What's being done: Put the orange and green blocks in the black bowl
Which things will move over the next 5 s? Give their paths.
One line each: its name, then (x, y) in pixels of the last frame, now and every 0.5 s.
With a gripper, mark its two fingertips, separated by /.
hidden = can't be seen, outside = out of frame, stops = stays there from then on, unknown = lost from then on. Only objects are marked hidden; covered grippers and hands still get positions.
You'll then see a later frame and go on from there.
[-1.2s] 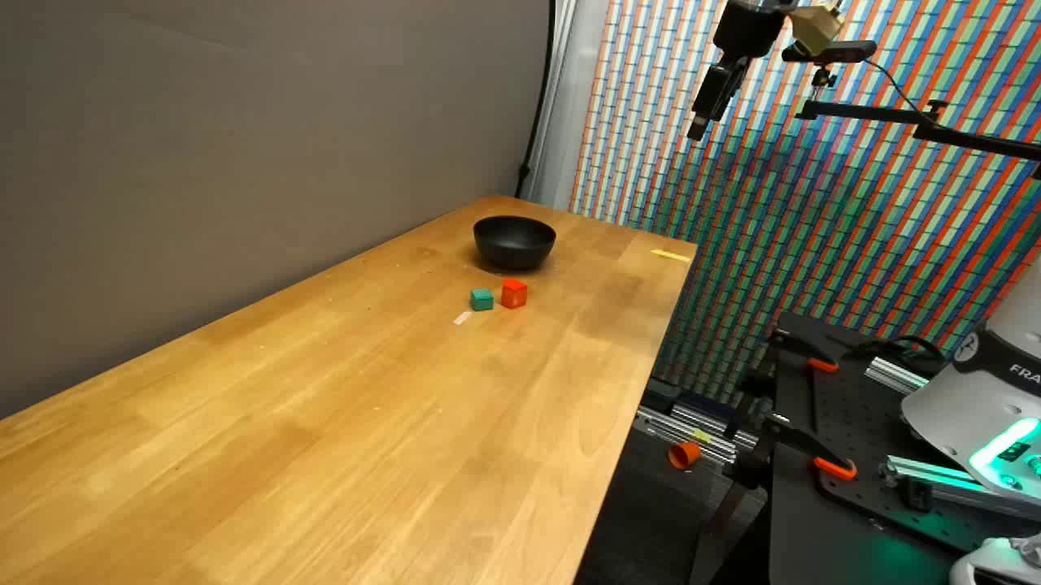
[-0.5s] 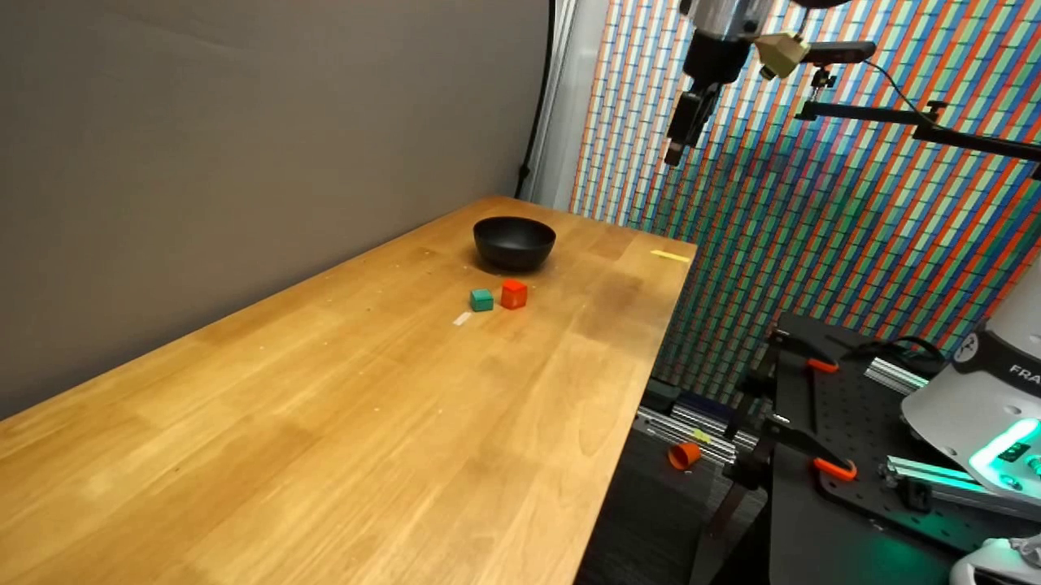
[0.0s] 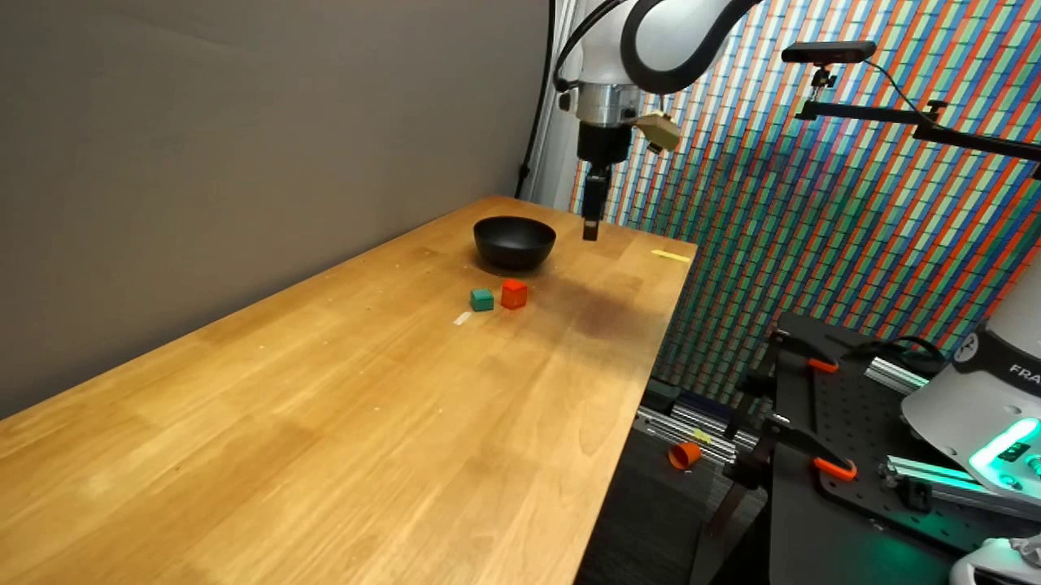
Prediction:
orange block: (514, 294) (514, 294) (514, 294) (514, 294) (514, 294) (514, 294) (515, 294) (519, 296) (522, 296) (523, 268) (530, 230)
gripper: (596, 218)/(590, 239) (538, 250)/(532, 271) (508, 264)/(498, 282) (500, 258)/(487, 275) (498, 255)/(481, 273) (524, 262)/(504, 281) (534, 271)/(512, 291) (537, 291)/(517, 313) (534, 308)/(525, 319) (533, 283)/(525, 292) (538, 227)/(529, 235)

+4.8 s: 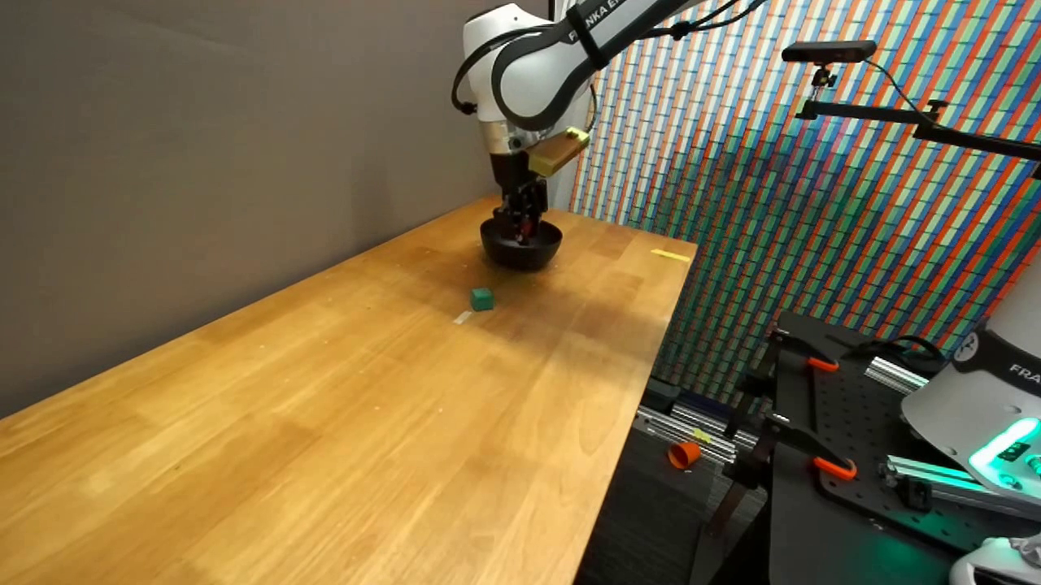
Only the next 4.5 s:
green block: (481, 299) (481, 299) (481, 299) (481, 299) (481, 299) (481, 299) (485, 297) (492, 279) (500, 246) (507, 216)
gripper: (533, 240)/(525, 249) (555, 223)/(540, 236) (559, 219)/(532, 242) (530, 242)/(503, 263) (511, 270)/(489, 293) (491, 284)/(475, 307) (482, 288)/(474, 307) (483, 290)/(478, 300) (474, 247)/(469, 257) (505, 211)/(497, 222)

